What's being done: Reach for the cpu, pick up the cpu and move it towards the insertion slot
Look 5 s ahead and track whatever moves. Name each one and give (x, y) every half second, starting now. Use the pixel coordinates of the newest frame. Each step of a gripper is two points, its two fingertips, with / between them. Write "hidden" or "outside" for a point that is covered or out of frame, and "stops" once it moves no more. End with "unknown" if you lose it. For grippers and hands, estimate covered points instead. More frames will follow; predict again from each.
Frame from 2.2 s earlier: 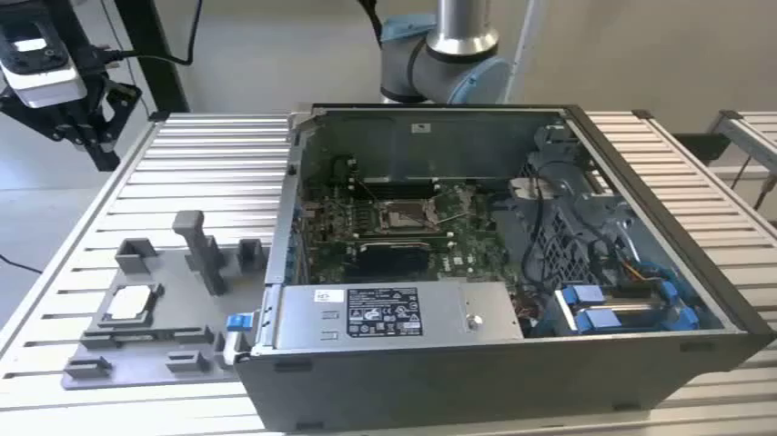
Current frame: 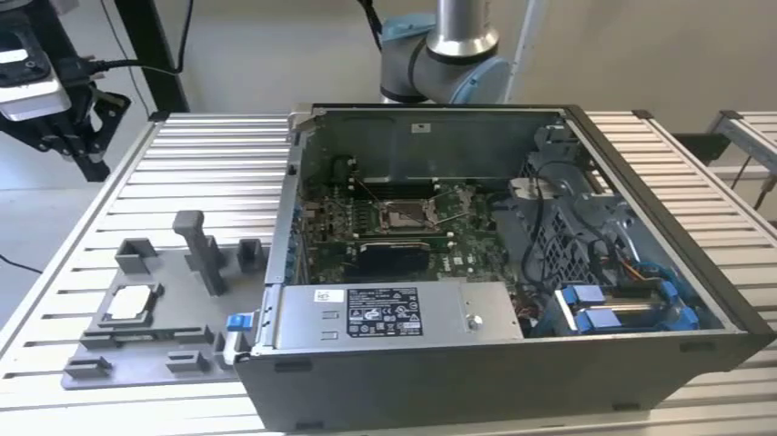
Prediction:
gripper: (97, 171)/(97, 171) (89, 175)/(89, 175) (86, 181)/(86, 181) (85, 182)/(85, 182) (123, 173)/(34, 173) (123, 174)/(34, 173) (123, 174)/(34, 173) (123, 174)/(33, 174) (125, 179)/(37, 179) (128, 185)/(41, 185) (128, 186)/(42, 186)

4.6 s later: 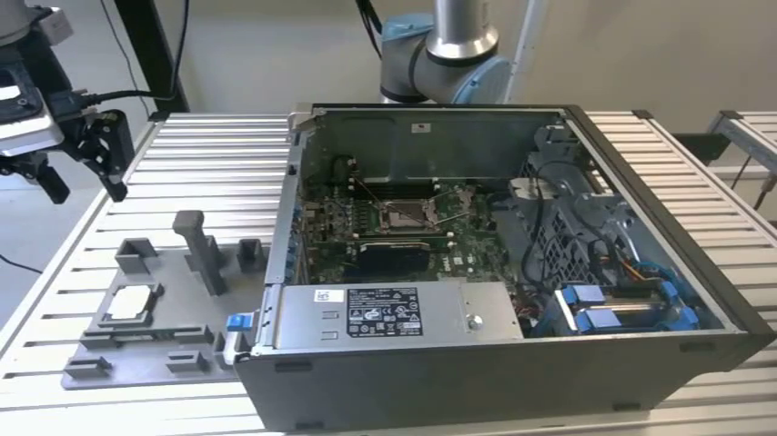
gripper: (128, 186)/(41, 186) (129, 187)/(42, 187) (130, 193)/(45, 194) (132, 201)/(47, 202) (133, 208)/(50, 208) (135, 214)/(52, 215) (136, 222)/(54, 223) (137, 230)/(56, 231) (140, 235)/(60, 236) (142, 240)/(64, 241) (145, 245)/(67, 246)

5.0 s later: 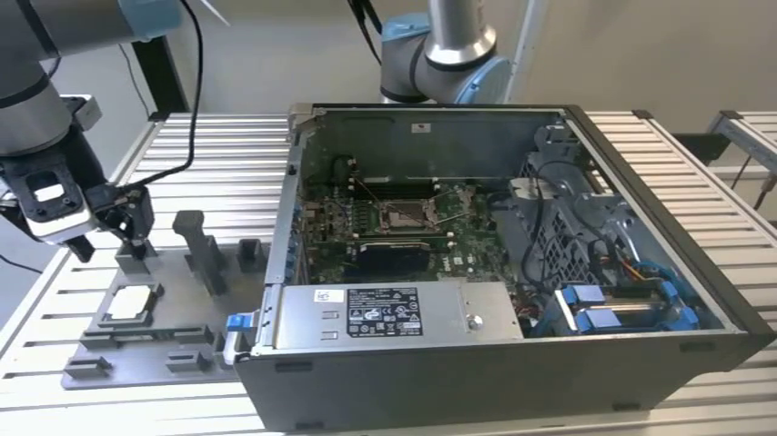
gripper: (145, 245)/(67, 246) (147, 250)/(70, 251) (148, 255)/(72, 257) (149, 261)/(75, 263) (151, 267)/(77, 269) (152, 272)/(78, 274) (152, 279)/(79, 281) (153, 284)/(80, 286) (154, 286)/(82, 288) stops

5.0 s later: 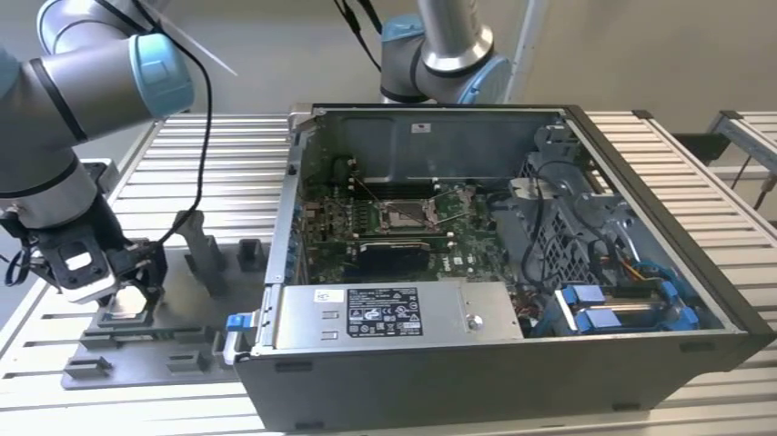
silver square CPU: (129, 302) (129, 302) (129, 302) (129, 302) (127, 299) (124, 294) (115, 282) (105, 271) (96, 260) (86, 248) (76, 236)
gripper: (155, 289)/(84, 291) (156, 290)/(85, 292) (156, 290)/(85, 292) (125, 296)/(125, 296) (125, 296)/(125, 296) (120, 289)/(120, 289) (113, 279)/(113, 279) (107, 269)/(107, 269) (99, 258)/(99, 258) (91, 246)/(91, 246) (83, 233)/(83, 233)

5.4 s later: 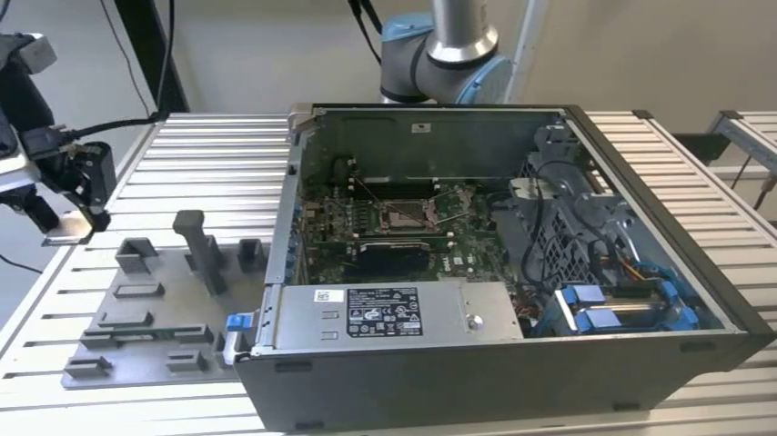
silver square CPU: (69, 226) (54, 208) (42, 192) (33, 180) (25, 169) (31, 164) (45, 164) (60, 164) (82, 163) (108, 162) (134, 162)
gripper: (75, 222)/(75, 222) (65, 207)/(65, 207) (55, 191)/(55, 191) (43, 173)/(43, 173) (36, 162)/(36, 162) (36, 162)/(36, 162) (49, 162)/(49, 162) (70, 163)/(70, 163) (94, 163)/(94, 163) (120, 164)/(120, 164) (146, 164)/(146, 164)

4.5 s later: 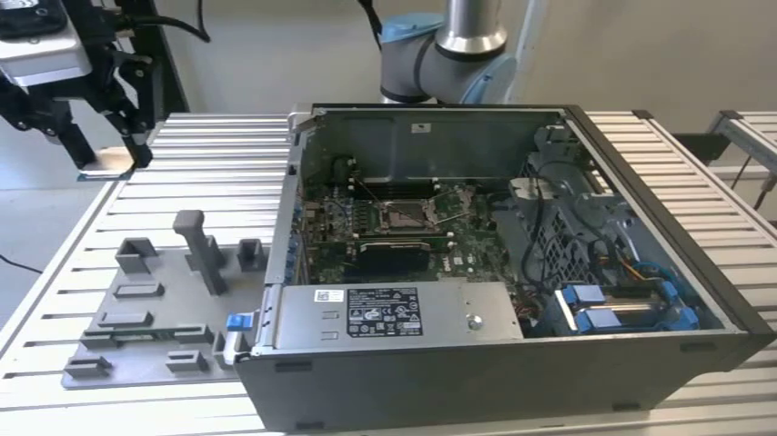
silver square CPU: (108, 162) (134, 162) (160, 162) (186, 161) (208, 161) (226, 160) (244, 159) (262, 159) (286, 158) (311, 157) (336, 157)
gripper: (120, 164)/(120, 164) (146, 164)/(146, 164) (171, 164)/(171, 164) (196, 165)/(196, 165) (218, 165)/(218, 165) (227, 165)/(227, 165) (250, 165)/(250, 165) (273, 165)/(273, 165) (296, 165)/(296, 165) (319, 165)/(319, 165) (341, 165)/(341, 165)

